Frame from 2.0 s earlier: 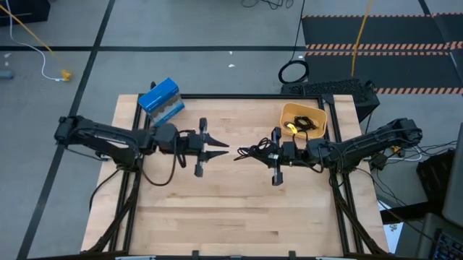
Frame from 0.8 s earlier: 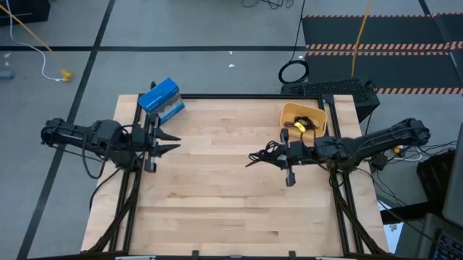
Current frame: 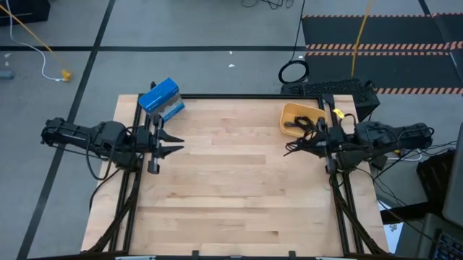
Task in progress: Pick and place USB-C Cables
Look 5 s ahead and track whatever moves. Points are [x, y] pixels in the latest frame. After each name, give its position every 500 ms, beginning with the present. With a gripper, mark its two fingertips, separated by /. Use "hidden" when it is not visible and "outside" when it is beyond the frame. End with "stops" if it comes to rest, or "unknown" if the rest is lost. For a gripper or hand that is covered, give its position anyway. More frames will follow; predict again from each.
coiled black USB-C cable: [300, 144] [305, 141] [317, 133] [324, 121] [317, 116] [310, 111] [305, 108] hidden hidden hidden hidden
robot's right gripper: [297, 147]/[297, 146] [303, 146]/[303, 146] [314, 139]/[314, 139] [318, 128]/[318, 127] [320, 116]/[320, 116] [318, 105]/[318, 104] [301, 113]/[301, 113] [305, 122]/[305, 122] [306, 116]/[306, 115] [312, 121]/[312, 121] [311, 123]/[311, 122]

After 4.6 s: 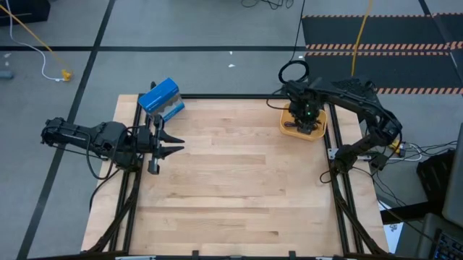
robot's left gripper: [185, 142]/[184, 147] [189, 143]/[188, 148] [189, 144]/[189, 149] [190, 144]/[189, 149] [190, 144]/[189, 149] [190, 145]/[189, 150] [190, 146]/[190, 151] [192, 144]/[192, 149] stops
robot's right gripper: [311, 120]/[311, 120] [311, 123]/[311, 122] [309, 122]/[311, 118] [306, 122]/[309, 116] [301, 129]/[304, 124] [290, 140]/[290, 139] [289, 144]/[289, 144] [286, 146]/[286, 146] [282, 154]/[282, 154] [284, 161]/[284, 161] [285, 161]/[285, 161]

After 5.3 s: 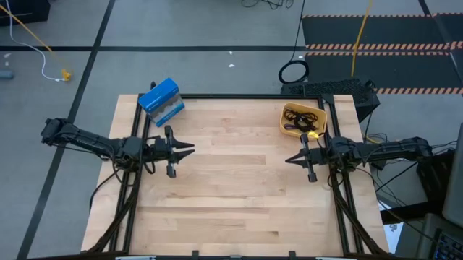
robot's left gripper: [195, 146]/[195, 150] [195, 146]/[195, 150] [195, 146]/[195, 150] [195, 146]/[195, 150] [194, 145]/[195, 150] [193, 150]/[193, 155] [184, 155]/[184, 155] [182, 159]/[182, 159] [183, 163]/[182, 164] [183, 163]/[183, 164] [181, 160]/[181, 160]

